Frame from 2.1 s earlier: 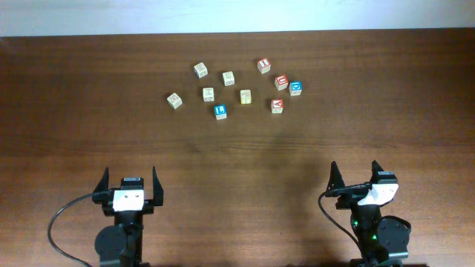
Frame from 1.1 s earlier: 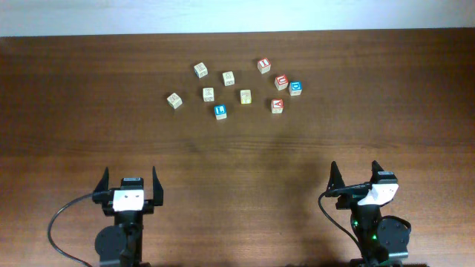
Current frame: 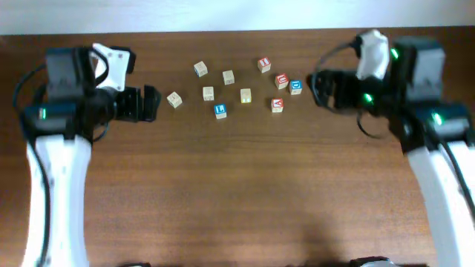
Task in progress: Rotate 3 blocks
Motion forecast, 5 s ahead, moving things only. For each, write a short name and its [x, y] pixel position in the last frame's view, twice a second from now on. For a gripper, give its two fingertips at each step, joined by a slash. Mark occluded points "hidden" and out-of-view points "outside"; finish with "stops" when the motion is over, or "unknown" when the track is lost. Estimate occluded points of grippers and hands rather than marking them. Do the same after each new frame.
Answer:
red letter A block: [277, 106] [277, 110] [273, 127] [272, 153] [286, 162] stops
yellow wooden block: [246, 96] [246, 96] [246, 96] [246, 96] [246, 96] [246, 96] [243, 99] [267, 120] [265, 154] [270, 163] [269, 162]
robot's left gripper: [120, 100]/[160, 105] [138, 93]/[173, 96] stops
robot's right gripper: [307, 82]/[343, 79] [266, 92]/[281, 92] [276, 128]/[282, 128] [267, 141]/[274, 140] [281, 157]/[289, 156] [250, 93]/[274, 92] [236, 93]/[244, 92] [255, 133]/[262, 132] [263, 158]/[270, 157] [263, 159]/[276, 159] [213, 103]/[232, 101]

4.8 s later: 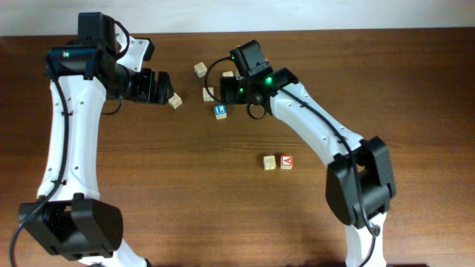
red letter A block: [286, 162] [286, 162] [286, 162] [286, 162] [283, 162] [278, 163] [272, 164] [265, 166] stops
yellow wooden block: [269, 162] [269, 162] [269, 162] [271, 162] [268, 163] [265, 164] [261, 165] [254, 167] stops
blue letter L block: [220, 112] [227, 120] [250, 164] [255, 164] [255, 165] [252, 166] [250, 167] [243, 170] stops
robot's left gripper: [137, 92]/[173, 95] [137, 92]/[173, 95] [137, 92]/[173, 95] [137, 92]/[173, 95] [147, 91]/[179, 93] [215, 120]/[215, 120] [218, 119]/[219, 119] [177, 109]/[177, 109] [174, 106]/[174, 106] [174, 107]/[174, 106] [192, 125]/[192, 125]
robot's right gripper: [220, 91]/[242, 90] [221, 116]/[229, 116] [246, 158]/[254, 157] [232, 103]/[251, 99] [314, 147]/[333, 148] [300, 152]/[303, 153] [282, 157]/[285, 158] [260, 141]/[269, 141] [242, 154]/[252, 152] [242, 159]/[250, 158] [268, 135]/[279, 136]

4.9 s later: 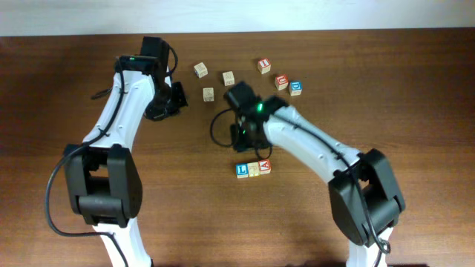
robot's left gripper: [177, 112]/[177, 112] [225, 156]/[225, 156] [236, 159]/[236, 159] [234, 160]/[234, 160] [213, 135]/[213, 135] [222, 157]/[222, 157] [231, 164]/[231, 164] [234, 162]/[234, 162] stops
robot's right gripper: [241, 142]/[252, 141] [275, 166]/[285, 166] [270, 166]/[278, 168] [269, 160]/[277, 162] [298, 138]/[299, 138] [282, 151]/[282, 151] [277, 154]/[277, 154] [277, 155]/[277, 155] [272, 161]/[273, 161] stops

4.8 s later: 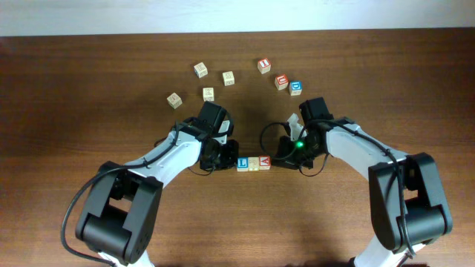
red letter A block: [265, 162] [263, 163] [262, 163] [264, 164] [264, 164] [262, 165] [255, 163] [246, 159] [240, 155] [237, 159] [237, 159]
yellow wooden block: [254, 163] [252, 163] [251, 163] [253, 164] [253, 164] [250, 165] [244, 164] [236, 162] [232, 160] [236, 163] [236, 163]
blue letter L block: [243, 164] [241, 163] [240, 163] [242, 164] [242, 164] [239, 164] [233, 164] [226, 163] [224, 163] [235, 168] [235, 168]
robot's left gripper: [235, 163]/[235, 163] [235, 163]/[235, 163] [232, 162]/[232, 162] [235, 163]/[235, 163] [235, 164]/[235, 164] [234, 164]/[234, 164] [228, 163]/[228, 163] [221, 163]/[221, 163] [218, 162]/[218, 162] [226, 165]/[226, 165] [209, 157]/[209, 157]
robot's right gripper: [272, 162]/[272, 162] [270, 164]/[270, 164] [267, 167]/[267, 167] [272, 165]/[272, 165] [271, 163]/[272, 163] [269, 163]/[269, 163] [262, 161]/[262, 161] [252, 157]/[252, 157] [240, 151]/[241, 151] [228, 152]/[229, 152] [254, 151]/[254, 151]

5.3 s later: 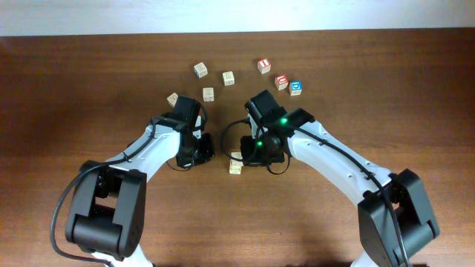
robot's left gripper: [209, 157]/[209, 157] [209, 158]/[209, 158] [182, 123]/[182, 123] [141, 104]/[183, 106] [141, 104]/[182, 106] [141, 104]/[182, 106] [140, 104]/[182, 107] [112, 144]/[156, 148] [121, 165]/[162, 171] stops
robot's right gripper: [247, 161]/[247, 161] [244, 162]/[244, 162] [272, 138]/[284, 138] [373, 182]/[425, 173] [341, 164]/[384, 155] [331, 165]/[370, 160] stops

